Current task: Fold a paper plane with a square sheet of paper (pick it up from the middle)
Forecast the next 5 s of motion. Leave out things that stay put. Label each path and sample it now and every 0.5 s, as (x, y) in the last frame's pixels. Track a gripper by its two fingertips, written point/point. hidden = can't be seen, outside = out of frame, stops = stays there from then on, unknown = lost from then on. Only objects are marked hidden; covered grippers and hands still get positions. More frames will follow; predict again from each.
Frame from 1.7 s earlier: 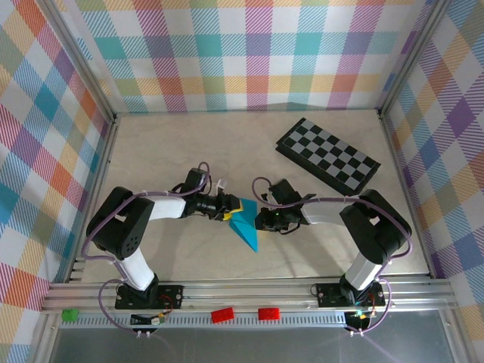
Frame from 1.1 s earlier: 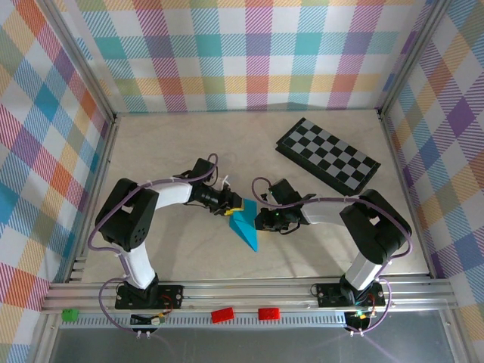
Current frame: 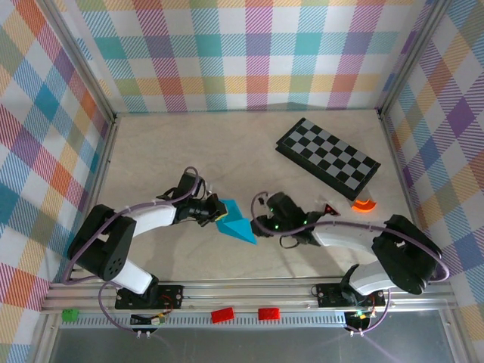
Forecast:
robot's left gripper: (226, 212)/(226, 212) (227, 210)/(228, 209) (227, 209)/(229, 208) (228, 209)/(229, 208) (228, 209)/(229, 208) (224, 211)/(231, 205) (198, 194)/(214, 179) (178, 168)/(195, 146) (175, 173)/(192, 151) (179, 192)/(200, 177) (207, 202)/(221, 190)
robot's right gripper: (254, 225)/(262, 222) (242, 235)/(249, 226) (243, 231)/(248, 224) (244, 231)/(248, 225) (244, 231)/(248, 226) (244, 230)/(246, 228) (247, 227)/(249, 226) (248, 225)/(249, 224) (247, 223)/(248, 222) (244, 224)/(245, 223) (243, 228)/(246, 226)

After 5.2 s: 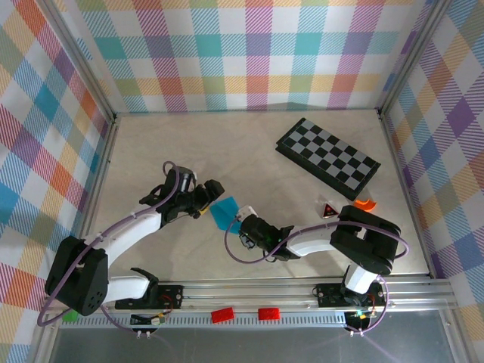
robot's left gripper: (208, 204)/(222, 192) (208, 208)/(220, 194) (212, 211)/(222, 200) (220, 207)/(224, 202) (223, 203)/(223, 203) (223, 200)/(223, 200) (223, 201)/(223, 201) (225, 202)/(225, 202) (220, 206)/(225, 201) (208, 203)/(218, 194) (212, 211)/(214, 209)

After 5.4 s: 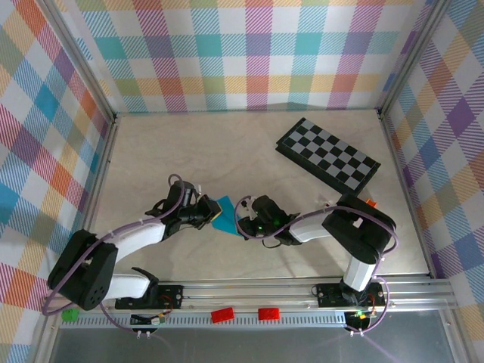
robot's left gripper: (221, 210)/(221, 210) (227, 209)/(227, 209) (227, 210)/(227, 210) (230, 210)/(230, 210) (231, 211)/(232, 210) (219, 209)/(221, 208) (218, 219)/(218, 219) (211, 226)/(212, 225) (221, 210)/(222, 209) stops

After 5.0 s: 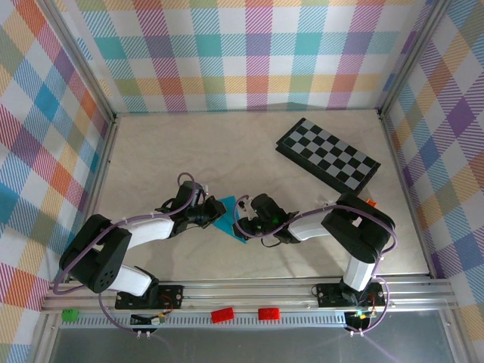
robot's right gripper: (234, 229)/(236, 227) (236, 229)/(237, 229) (236, 229)/(237, 229) (237, 230)/(237, 229) (236, 229)/(236, 229) (236, 229)/(236, 229) (236, 230)/(236, 230) (236, 230)/(236, 230) (235, 230)/(236, 230) (234, 230)/(236, 230) (241, 236)/(241, 236)

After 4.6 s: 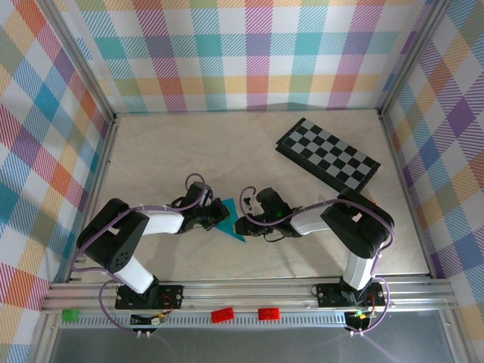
robot's right gripper: (234, 230)/(237, 230) (241, 237)/(242, 237) (243, 240)/(244, 240) (244, 242)/(247, 242) (235, 224)/(235, 224) (230, 230)/(230, 230) (235, 237)/(235, 237) (239, 241)/(239, 241) (241, 245)/(242, 245) (231, 223)/(231, 223) (235, 235)/(235, 235)

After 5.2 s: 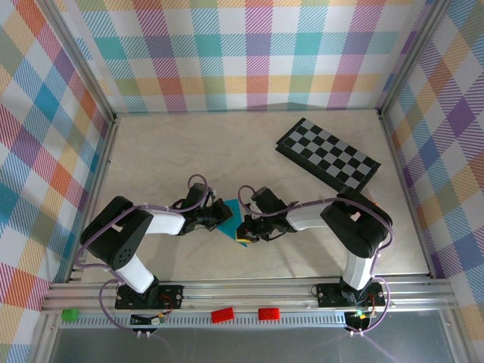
robot's left gripper: (231, 214)/(231, 214) (231, 215)/(231, 215) (231, 215)/(231, 215) (231, 214)/(231, 214) (231, 215)/(231, 215) (231, 216)/(231, 216) (232, 222)/(232, 222) (224, 214)/(224, 214) (213, 195)/(213, 195) (230, 215)/(230, 215) (217, 202)/(217, 202)
robot's right gripper: (237, 239)/(237, 239) (242, 247)/(242, 247) (247, 251)/(247, 251) (237, 226)/(237, 226) (235, 229)/(235, 229) (239, 236)/(239, 236) stops

